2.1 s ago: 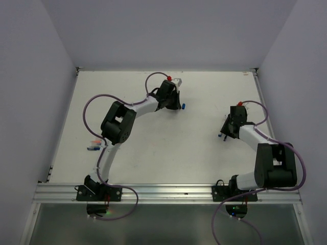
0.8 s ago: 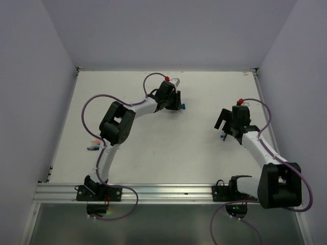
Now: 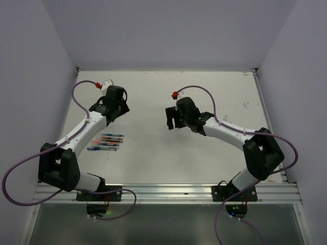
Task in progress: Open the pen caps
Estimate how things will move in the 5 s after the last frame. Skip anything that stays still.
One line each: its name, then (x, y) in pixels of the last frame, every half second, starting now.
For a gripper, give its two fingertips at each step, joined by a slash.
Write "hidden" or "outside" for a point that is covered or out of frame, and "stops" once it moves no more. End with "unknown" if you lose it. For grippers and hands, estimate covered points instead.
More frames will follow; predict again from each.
light blue pen: (113, 135) (113, 135) (113, 135) (113, 135) (113, 135) (112, 135) (115, 131) (133, 119) (144, 113) (145, 114) (146, 117)
clear cap of blue pen: (104, 134) (104, 134) (104, 134) (104, 134) (104, 134) hidden hidden (130, 110) (142, 103) (141, 104) (143, 106)
robot's left gripper: (119, 111)/(126, 108) (111, 129)/(115, 125) (110, 134)/(112, 131) (109, 135)/(111, 132) (109, 136)/(111, 133) (108, 134)/(109, 133) (112, 129)/(112, 128) (132, 116)/(133, 116) (145, 113)/(145, 113) (145, 114)/(146, 114) (137, 110)/(146, 107)
robot's right gripper: (168, 124)/(180, 120) (153, 123)/(165, 118) (157, 126)/(169, 120) (158, 126)/(171, 120) (159, 127)/(171, 121) (159, 127)/(172, 121) (160, 126)/(172, 121) (152, 129)/(165, 122) (145, 125)/(153, 122) (145, 124)/(145, 124) (147, 129)/(148, 129)

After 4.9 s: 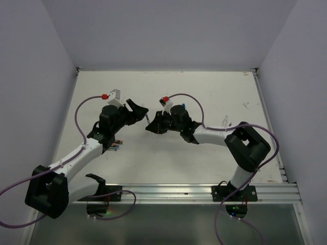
light blue pen: (147, 116) (146, 117) (146, 119) (152, 124) (194, 121) (230, 121) (233, 129) (231, 133) (229, 136) stops
clear cap of blue pen: (143, 106) hidden hidden hidden hidden hidden hidden hidden hidden (178, 112) (178, 112)
robot's left gripper: (138, 113)/(147, 109) (138, 109)/(145, 107) (145, 107)/(145, 107) (141, 102)/(141, 102) (148, 98)/(148, 97) (166, 108)/(166, 107) (171, 109)/(171, 109) (174, 111)/(175, 111) (177, 110)/(178, 110) (177, 110)/(180, 110) (176, 110)/(182, 109)
robot's right gripper: (147, 128)/(147, 128) (146, 129)/(146, 129) (145, 130)/(145, 130) (150, 132)/(151, 132) (168, 128)/(169, 128) (223, 128)/(224, 129) (228, 137)/(229, 138) (229, 140)/(230, 140) (225, 140)/(228, 142) (221, 136)/(231, 143) (224, 120)/(240, 129)

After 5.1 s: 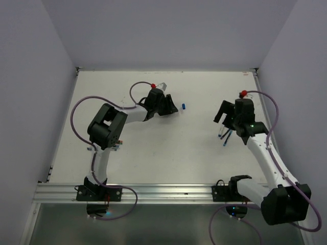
red pen: (111, 139) (111, 139) (111, 139) (111, 139) (111, 139) (111, 139) (115, 135) (125, 125) (153, 117) (162, 117) (164, 119)
clear cap of red pen: hidden (103, 137) (103, 137) hidden hidden hidden hidden hidden (155, 105) (163, 105) (163, 106)
robot's left gripper: (171, 111)/(177, 110) (141, 102)/(145, 100) (111, 128)/(117, 122) (104, 135)/(108, 130) (104, 137)/(108, 133) (105, 138)/(108, 134) (106, 135)/(106, 135) (121, 120)/(121, 120) (154, 111)/(154, 111) (163, 112)/(163, 112) (162, 114)/(165, 113)
robot's right gripper: (216, 117)/(233, 124) (188, 121)/(206, 118) (181, 125)/(198, 120) (180, 127)/(196, 122) (180, 127)/(196, 123) (180, 127)/(196, 123) (180, 127)/(197, 122) (175, 127)/(190, 124) (162, 128)/(171, 125) (160, 128)/(165, 127) (161, 127)/(162, 127)

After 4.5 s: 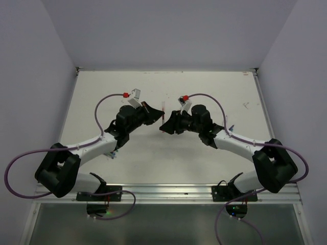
red pen: (163, 117) (164, 119) (163, 123) (162, 125) (162, 126) (166, 128) (173, 135) hidden (234, 140) (234, 141) (233, 142)
clear cap of red pen: (163, 105) (163, 107) hidden hidden hidden (161, 107) hidden hidden hidden (173, 113) (173, 114)
robot's left gripper: (163, 112)/(163, 112) (162, 114)/(166, 113) (155, 109)/(163, 108) (159, 109)/(163, 109) (161, 110)/(162, 110) (162, 105)/(164, 104) (164, 95)/(166, 95) (170, 109)/(172, 109) (173, 109)/(174, 109) (173, 111)/(175, 111) (172, 111)/(176, 111)
robot's right gripper: (160, 128)/(165, 126) (161, 127)/(162, 127) (161, 131)/(161, 131) (160, 134)/(161, 133) (160, 134)/(160, 134) (165, 132)/(166, 132) (184, 135)/(186, 135) (230, 131)/(231, 132) (232, 141)/(233, 142) (230, 145)/(231, 146) (226, 142)/(233, 146)

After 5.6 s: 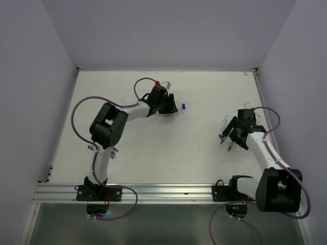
dark green pen: (109, 145) (109, 145) (109, 145) (109, 145) (109, 145) (109, 145) (110, 144) (114, 138) (127, 130) (145, 123) (150, 119)
clear cap of green pen: hidden hidden (102, 139) (102, 139) (102, 139) hidden hidden hidden hidden (147, 110) (148, 108)
robot's left gripper: (170, 111)/(177, 111) (161, 108)/(169, 107) (117, 122)/(124, 118) (105, 134)/(111, 130) (104, 136)/(110, 132) (103, 140)/(109, 136) (104, 141)/(109, 138) (107, 136)/(107, 136) (129, 121)/(129, 121) (147, 117)/(147, 117) (149, 114)/(149, 114)
robot's right gripper: (226, 135)/(240, 144) (196, 128)/(215, 127) (180, 131)/(196, 126) (178, 133)/(196, 128) (192, 129)/(210, 125) (191, 123)/(208, 120) (192, 124)/(205, 121) (191, 123)/(206, 120) (172, 131)/(185, 126) (151, 134)/(159, 132) (146, 135)/(151, 134)

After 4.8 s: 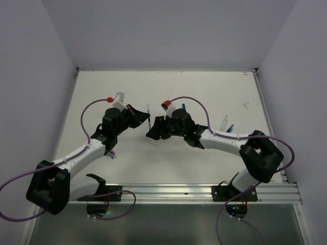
dark green pen: (149, 119) (150, 120) (151, 122) (151, 123) (155, 124) (168, 129) (211, 128) (240, 128) (234, 133) (231, 135) (230, 136)
clear cap of green pen: (148, 108) (148, 108) (148, 109) hidden hidden hidden hidden hidden hidden (169, 114) (169, 115)
robot's left gripper: (149, 115)/(149, 115) (150, 115)/(150, 115) (147, 113)/(153, 112) (150, 111)/(150, 111) (151, 109)/(152, 108) (148, 97)/(149, 97) (163, 110)/(163, 110) (166, 110)/(167, 110) (167, 112)/(168, 112) (168, 112)/(171, 111) (168, 110)/(174, 110)
robot's right gripper: (147, 135)/(153, 133) (148, 134)/(149, 134) (149, 137)/(150, 136) (150, 140)/(151, 139) (153, 137)/(154, 136) (164, 145)/(165, 144) (217, 122)/(218, 122) (232, 136)/(233, 136) (229, 141)/(230, 142) (227, 143)/(228, 144) (224, 138)/(231, 143)

